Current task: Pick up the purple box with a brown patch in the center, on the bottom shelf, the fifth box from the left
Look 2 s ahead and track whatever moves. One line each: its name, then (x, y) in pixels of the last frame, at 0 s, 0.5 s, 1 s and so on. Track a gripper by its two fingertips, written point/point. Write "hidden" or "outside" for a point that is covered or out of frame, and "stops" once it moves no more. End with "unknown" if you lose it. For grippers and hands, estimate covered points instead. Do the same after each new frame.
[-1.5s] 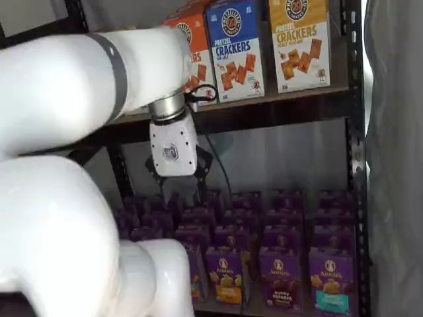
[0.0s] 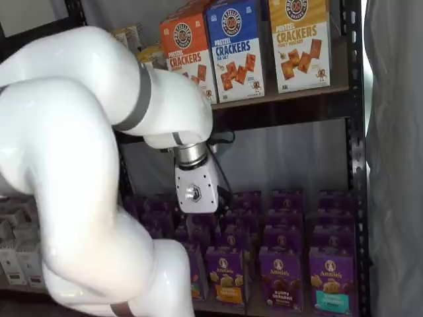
gripper: (192, 230)/(223, 229) (211, 249)/(241, 249) (225, 258)/(254, 258) (233, 265)/(260, 266) (241, 271)/(268, 272)

